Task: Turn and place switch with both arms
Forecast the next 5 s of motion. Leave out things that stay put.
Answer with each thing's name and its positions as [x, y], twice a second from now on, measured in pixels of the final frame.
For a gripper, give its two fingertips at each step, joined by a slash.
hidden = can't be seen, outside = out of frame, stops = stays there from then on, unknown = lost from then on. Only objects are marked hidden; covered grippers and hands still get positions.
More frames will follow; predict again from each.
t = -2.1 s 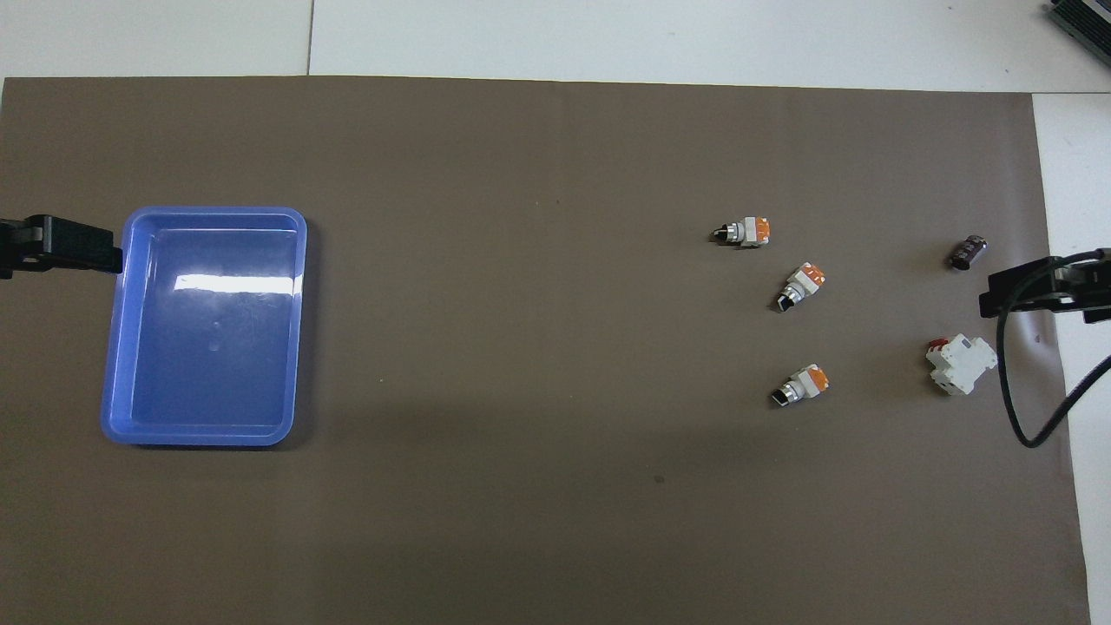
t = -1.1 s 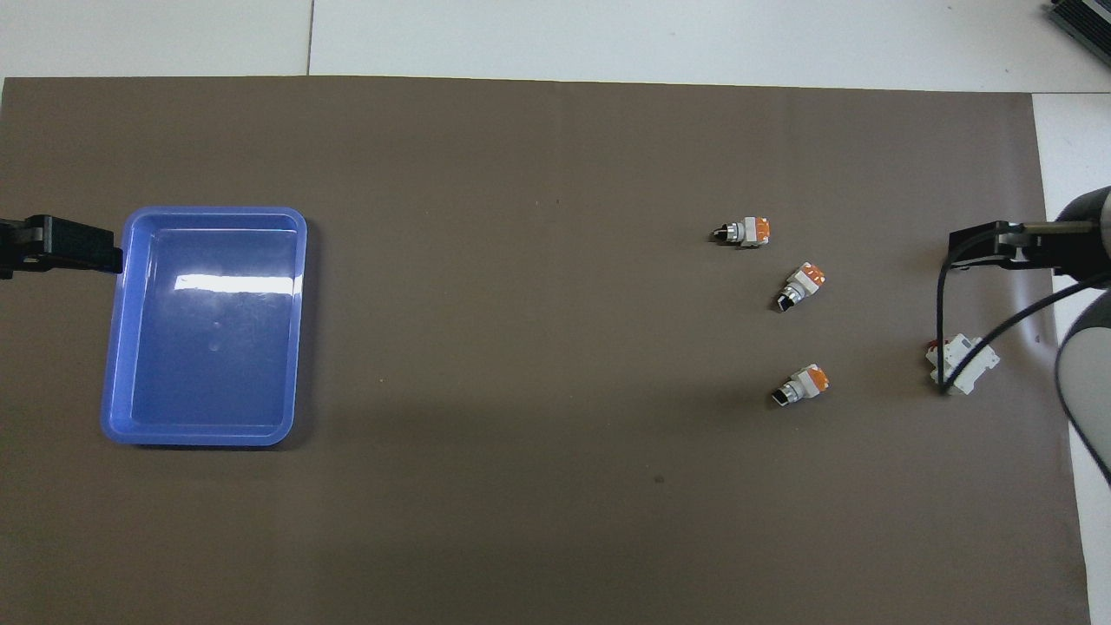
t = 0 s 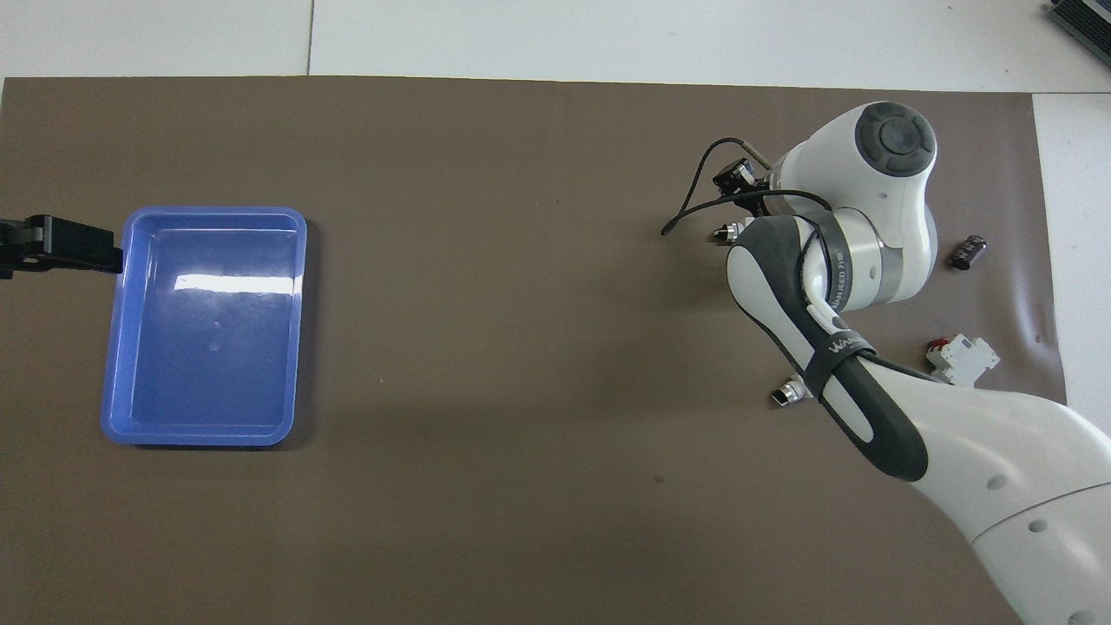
white and orange rotary switch with black knob: [743, 231] [743, 231] [743, 231] [744, 231] [742, 231] [654, 219] [521, 246] [435, 275] [397, 278] [384, 278] [385, 276]
robot's left gripper: [108, 260]/[4, 265] [108, 260]/[4, 265] [108, 260]/[4, 265] [108, 260]/[4, 265] [108, 260]/[4, 265] [108, 260]/[4, 265] [108, 260]/[4, 265] [108, 260]/[4, 265] [108, 259]/[4, 265] [120, 246]/[17, 250] [189, 241]/[109, 267]
robot's right gripper: [764, 242]/[723, 196] [783, 251]/[747, 204] [769, 260]/[736, 211] [766, 258]/[737, 213] [758, 250]/[742, 222] [669, 223]/[660, 185] [509, 286]/[499, 241] [420, 299]/[416, 251] [385, 312]/[381, 263] stops

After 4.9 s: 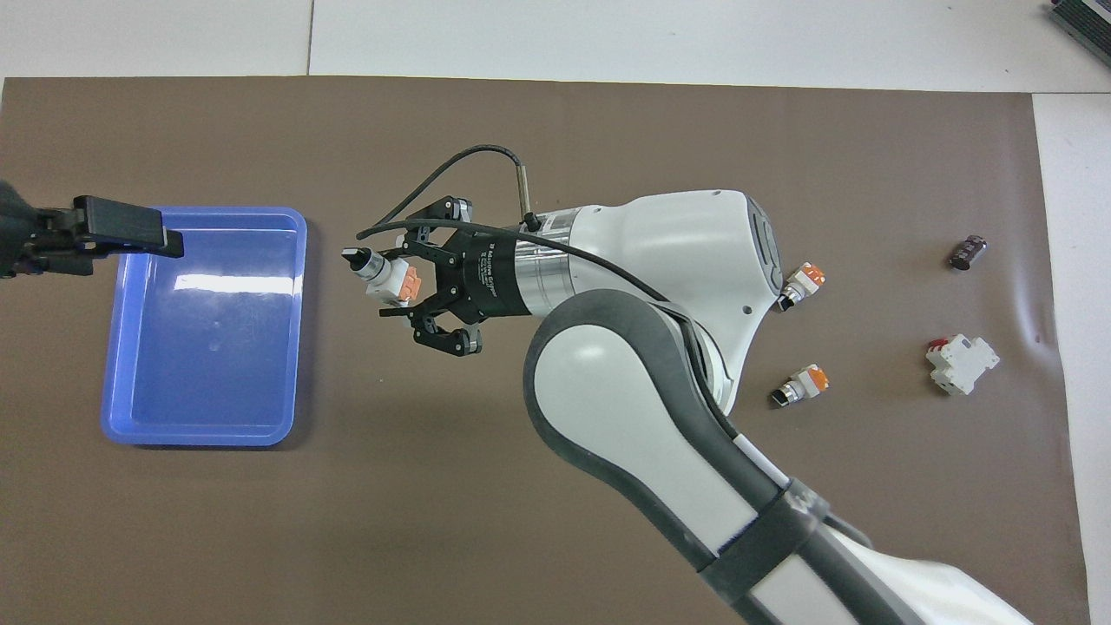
robot's left gripper: [169, 243]/[83, 260] [249, 208]/[193, 268] [276, 192]/[238, 266] [332, 243]/[300, 303] [321, 241]/[284, 298] [266, 212]/[239, 268] [329, 237]/[307, 285] [315, 231]/[292, 280] [338, 240]/[313, 289] [340, 236]/[318, 280] [338, 248]/[325, 273]

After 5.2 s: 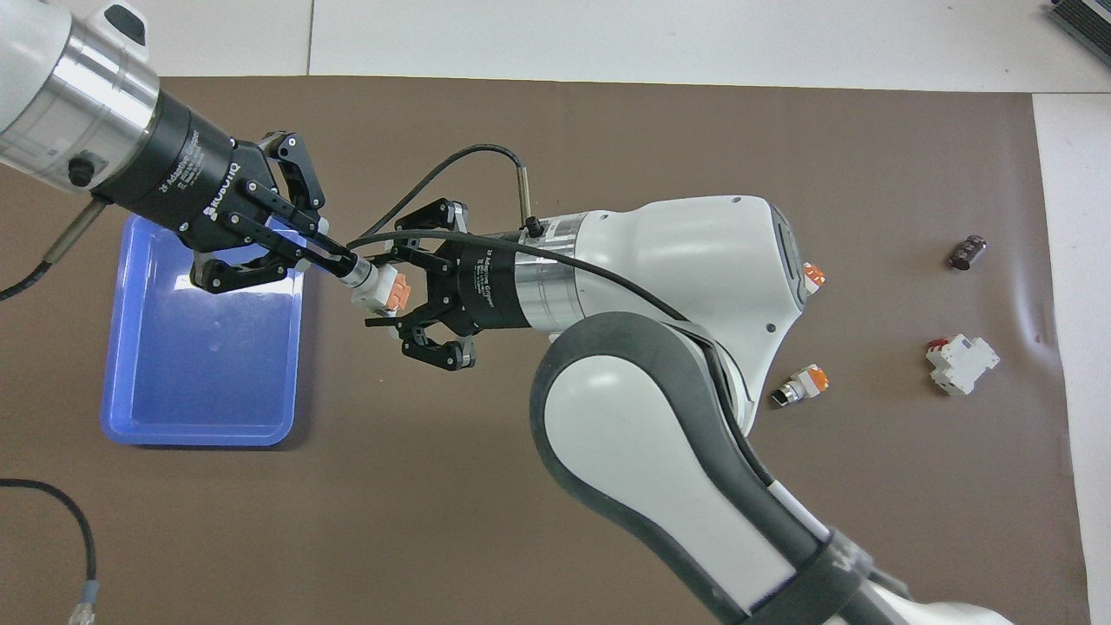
white and orange rotary switch with black knob: [372, 283] [375, 284] [376, 286] [381, 289] [381, 292] [380, 294] [368, 294] [329, 294] [295, 313] [220, 328] [164, 342]
robot's left gripper: [335, 254]/[329, 265] [337, 255]/[332, 266] [338, 258]/[334, 269] [338, 265]/[339, 274] [340, 274]/[346, 279] [338, 278]/[344, 282] [333, 279]/[340, 283] [297, 278]/[304, 282] [269, 300]/[275, 305] [194, 318]/[198, 326] [108, 329]/[110, 337]
robot's right gripper: [371, 318]/[368, 265] [372, 319]/[369, 265] [375, 320]/[372, 267] [377, 322]/[374, 269] [380, 326]/[377, 274] [378, 329]/[375, 277] [375, 330]/[372, 279] [376, 351]/[370, 251] [516, 382]/[485, 294] [752, 318]/[694, 256] [888, 269]/[808, 239]

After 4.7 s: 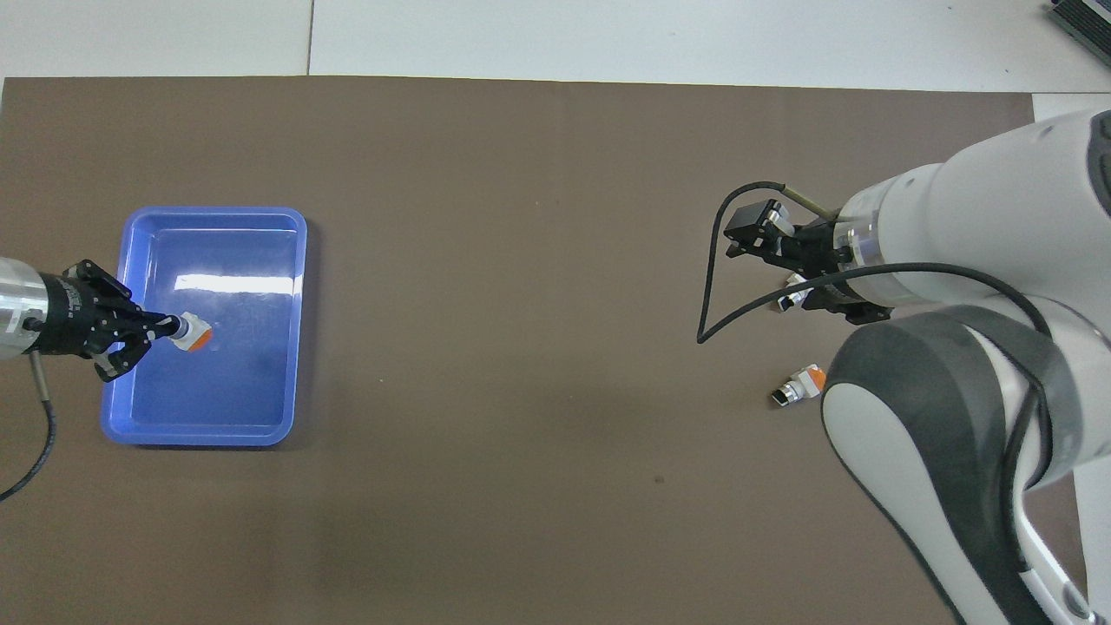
white and orange rotary switch with black knob: [188, 332] [151, 348] [133, 359] stops
robot's left gripper: [157, 320]/[160, 328] [96, 339]/[97, 347] [102, 346]/[105, 359] [128, 293]/[132, 335] [244, 219]/[230, 261] [246, 210]/[206, 229] [122, 222]/[76, 221] [36, 283]/outside [75, 245]/outside [105, 261]/[9, 253] [107, 261]/[10, 256]
robot's right gripper: [803, 297]/[734, 248] [936, 272]/[851, 245] [1007, 297]/[912, 273] [1041, 294]/[946, 270] [1057, 293]/[962, 271] [1064, 295]/[965, 278] [1065, 306]/[965, 297] stops

